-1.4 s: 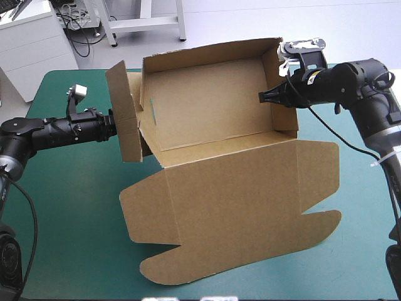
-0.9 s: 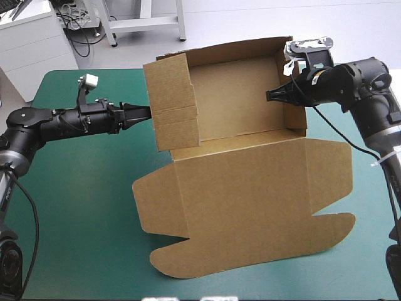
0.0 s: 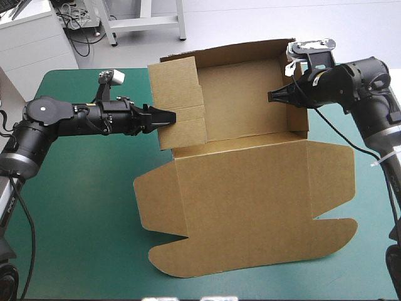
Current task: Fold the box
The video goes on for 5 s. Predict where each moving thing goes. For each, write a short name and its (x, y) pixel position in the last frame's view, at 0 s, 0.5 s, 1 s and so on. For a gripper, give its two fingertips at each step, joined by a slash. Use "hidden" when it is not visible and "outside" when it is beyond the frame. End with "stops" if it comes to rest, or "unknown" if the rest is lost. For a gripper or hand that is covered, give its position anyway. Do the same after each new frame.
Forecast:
brown cardboard box: (241, 157) (233, 161) (228, 164) (235, 162) (228, 166) (217, 191) (218, 197) (221, 199) stops
left gripper: (175, 115)/(175, 120) (179, 109)/(179, 113) (174, 107)/(174, 112) (169, 109)/(165, 111) (164, 112)/(159, 113) (160, 138)/(155, 138) (165, 148)/(152, 147) (172, 152)/(148, 150) (173, 110)/(142, 108) (147, 76)/(115, 71) (110, 155)/(97, 137)
right gripper: (293, 99)/(297, 98) (285, 104)/(288, 103) (279, 106)/(283, 105) (289, 104)/(293, 104) (285, 109)/(289, 108) (266, 136)/(270, 135) (260, 144)/(272, 143) (258, 148)/(278, 146) (260, 133)/(283, 131) (278, 114)/(286, 113) (269, 118)/(277, 117)

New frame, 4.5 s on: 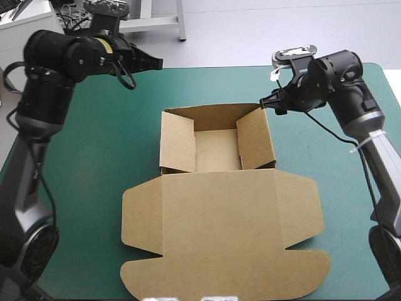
brown cardboard box: (221, 199) (221, 199) (221, 199) (225, 198) (232, 196) (247, 193) (295, 182) (342, 171) (352, 173) stops
left gripper: (149, 70)/(117, 66) (113, 149)/(98, 132) (90, 225)/(83, 196) (87, 254)/(79, 221) (91, 255)/(83, 222) (95, 256)/(86, 222) (95, 255)/(86, 220) (95, 253)/(86, 218) (95, 253)/(86, 218) (97, 255)/(89, 220) (101, 263)/(96, 225)
right gripper: (278, 114)/(286, 113) (270, 117)/(278, 117) (257, 128)/(276, 126) (257, 136)/(277, 133) (267, 138)/(278, 136) (286, 138)/(290, 137) (339, 134)/(341, 133) (391, 129)/(392, 129) (400, 117)/(400, 123) (369, 125)/(398, 131) (343, 226)/(359, 179)

